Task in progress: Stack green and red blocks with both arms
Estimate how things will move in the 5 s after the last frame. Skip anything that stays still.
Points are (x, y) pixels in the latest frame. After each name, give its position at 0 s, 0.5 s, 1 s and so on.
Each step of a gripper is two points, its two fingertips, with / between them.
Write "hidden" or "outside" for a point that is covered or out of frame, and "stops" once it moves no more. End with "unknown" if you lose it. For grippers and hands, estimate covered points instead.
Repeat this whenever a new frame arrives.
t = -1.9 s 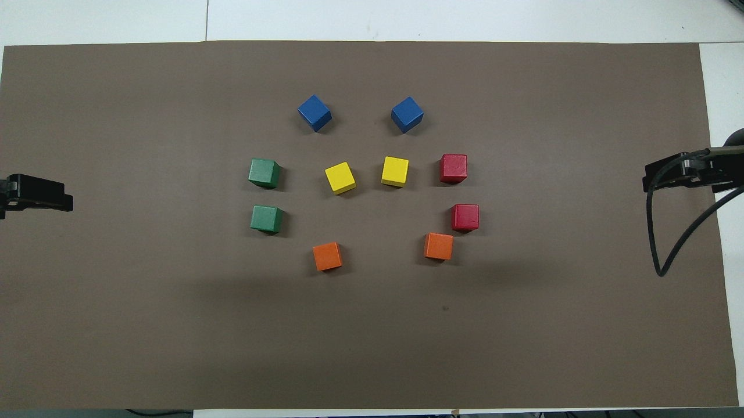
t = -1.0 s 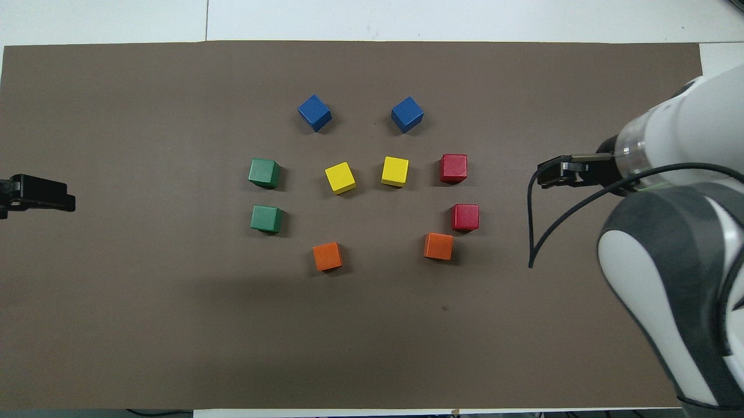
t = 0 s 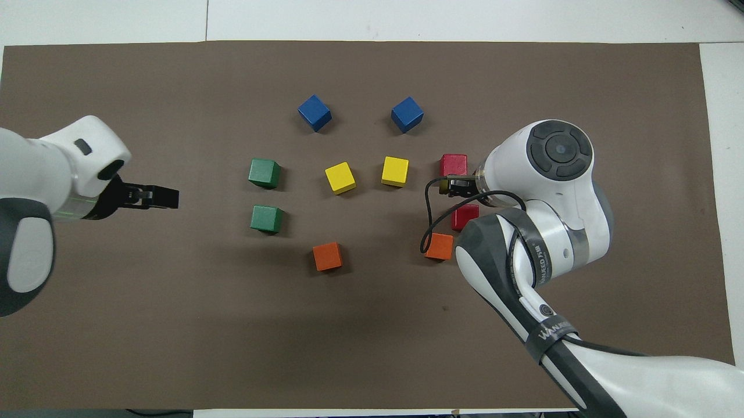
green block: (266, 219) (266, 219) (266, 219) (266, 219) (269, 221) (272, 222) (245, 211) (156, 204) (92, 218) (90, 231) (97, 238)
red block: (465, 217) (465, 217) (465, 217) (465, 217) (466, 217) (506, 195) (558, 180) (569, 181) (566, 181) hidden (566, 180)
robot's left gripper: (174, 200)/(122, 199) (246, 203)/(201, 195) (263, 212)/(221, 204) (282, 218)/(241, 211) (289, 217)/(250, 211) (285, 218)/(263, 215) (270, 211)/(246, 208) (178, 200)/(150, 198) (99, 216)/(73, 212) (108, 231)/(83, 227) (109, 235)/(85, 232)
robot's right gripper: (496, 195)/(452, 191) (497, 202)/(454, 198) (496, 203)/(453, 200) (490, 207)/(449, 204) (483, 212)/(452, 209) (510, 191)/(486, 192) (586, 171)/(562, 173) (581, 174)/(558, 176) (587, 171)/(550, 175) (589, 152)/(541, 154) (497, 139)/(451, 137)

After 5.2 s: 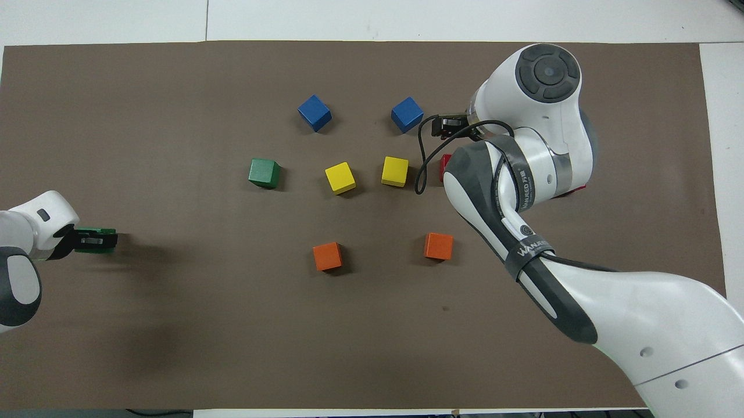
green block: (264, 174) (264, 174) (264, 174) (264, 174) (264, 174) (264, 174) (264, 174) (265, 175) (267, 175) (246, 170) (152, 158)
red block: (453, 168) hidden (452, 169) (449, 170) (459, 165) (568, 152) (597, 166) (585, 171) (577, 176) stops
robot's left gripper: (111, 237)/(86, 235) (120, 242)/(97, 242) (123, 240)/(99, 240) (106, 218)/(63, 214) (155, 171)/(109, 160) (240, 171)/(198, 157) (268, 169)/(229, 156) (279, 174)/(242, 163) (285, 185)/(252, 176) (267, 179)/(244, 174) (163, 171)/(136, 167)
robot's right gripper: (489, 135)/(445, 133) (470, 139)/(428, 136) (467, 151)/(428, 149) (459, 162)/(420, 159) (468, 165)/(444, 163) (585, 148)/(558, 150) (610, 153)/(585, 156) (597, 157)/(572, 160) (591, 162)/(567, 165) stops

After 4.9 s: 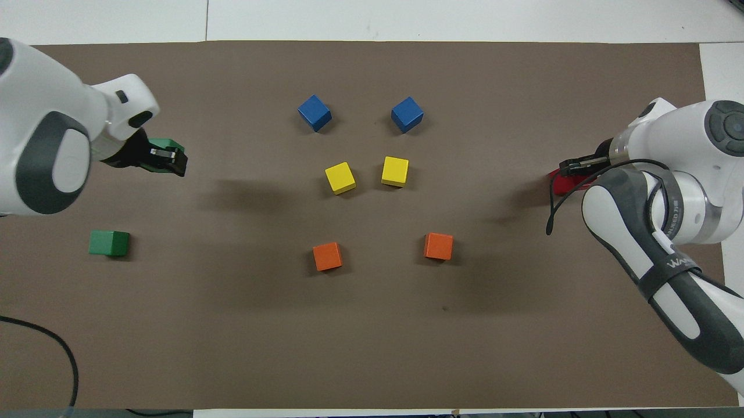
green block: (163, 153) (65, 194) (79, 224) (88, 233) (94, 237) stops
robot's left gripper: (177, 169)/(150, 166) (78, 211)/(51, 207) (96, 234)/(70, 230) (104, 239)/(78, 236) (111, 243)/(86, 242) (112, 247)/(87, 246) (116, 247)/(75, 246) (84, 225)/(38, 223) (45, 202)/outside (15, 213)/outside (37, 210)/outside
robot's right gripper: (589, 167)/(565, 170) (602, 165)/(559, 170) (618, 164)/(572, 168) (661, 186)/(604, 192) (718, 202)/(651, 208) (707, 192)/(643, 197) (718, 191)/(652, 196) stops

